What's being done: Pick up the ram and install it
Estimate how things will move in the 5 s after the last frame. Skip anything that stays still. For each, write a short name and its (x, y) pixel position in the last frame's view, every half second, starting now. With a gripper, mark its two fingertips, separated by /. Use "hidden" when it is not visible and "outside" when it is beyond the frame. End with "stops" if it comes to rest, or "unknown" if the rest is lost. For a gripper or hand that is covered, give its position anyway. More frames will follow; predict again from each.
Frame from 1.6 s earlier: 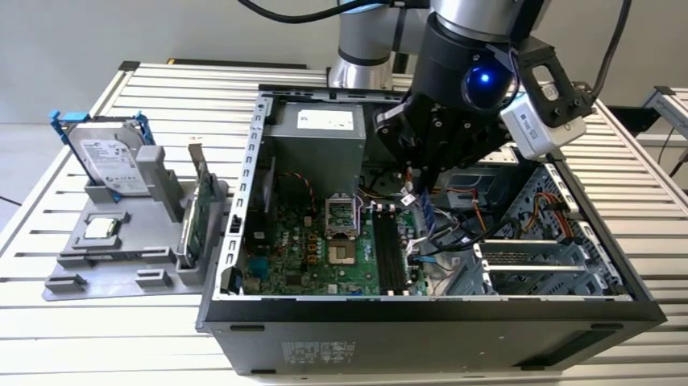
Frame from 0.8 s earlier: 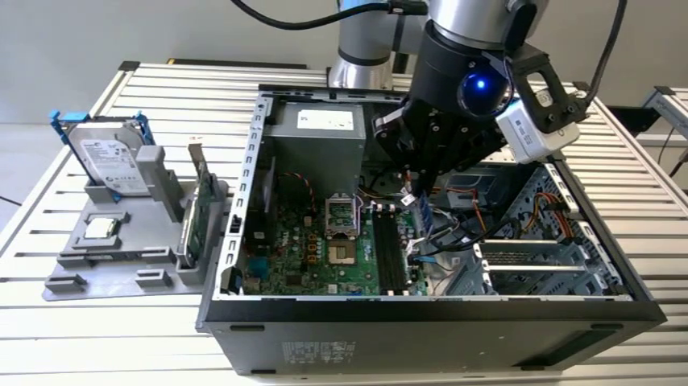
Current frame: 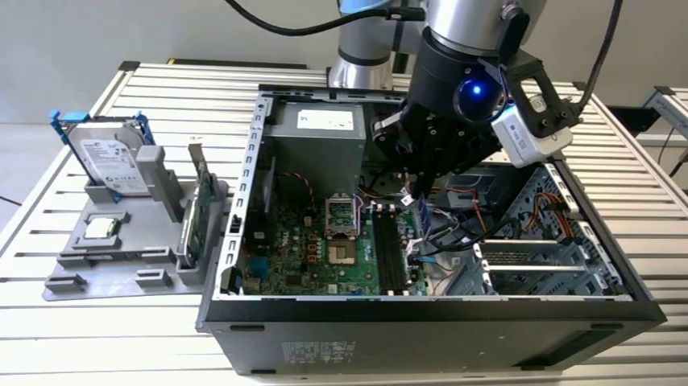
gripper: (419, 192)/(419, 192) (418, 191)/(418, 191) (419, 190)/(419, 190) (423, 191)/(423, 191) (423, 192)/(423, 192) (422, 194)/(422, 194) (422, 195)/(422, 195) (422, 195)/(422, 195) (421, 197)/(421, 197) (419, 202)/(419, 202) (417, 205)/(417, 205)

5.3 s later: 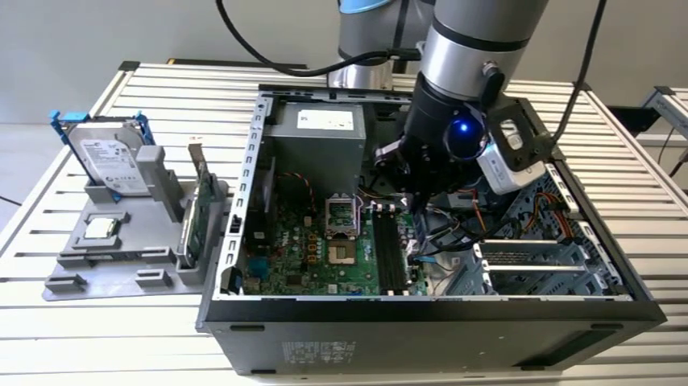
RAM stick: (418, 225) (415, 229) (413, 234) (411, 236) (410, 238) (408, 240) (407, 242) (407, 245) (407, 248) stops
gripper: (416, 208)/(416, 208) (413, 211)/(413, 211) (411, 214)/(411, 214) (407, 216)/(407, 216) (405, 219)/(405, 219) (406, 222)/(406, 222) (406, 224)/(406, 224) (407, 228)/(407, 228) (408, 230)/(408, 230) (407, 233)/(407, 233) (406, 235)/(406, 235)

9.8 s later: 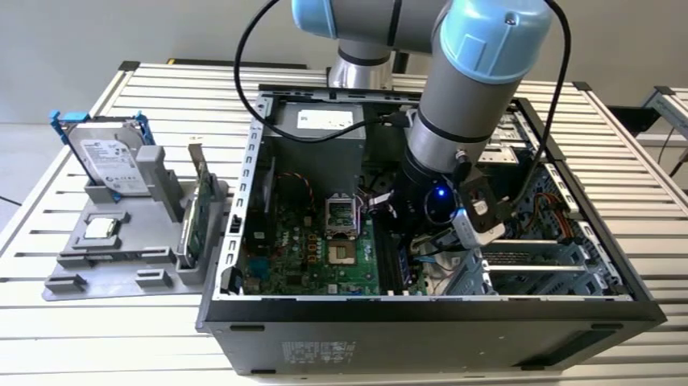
gripper: (402, 244)/(402, 244) (401, 245)/(401, 245) (401, 245)/(401, 245) (401, 246)/(401, 246) (432, 242)/(374, 240) (432, 242)/(374, 240) (433, 239)/(374, 237) (435, 236)/(375, 233) (438, 231)/(377, 229) (440, 229)/(378, 227) (407, 234)/(407, 234)

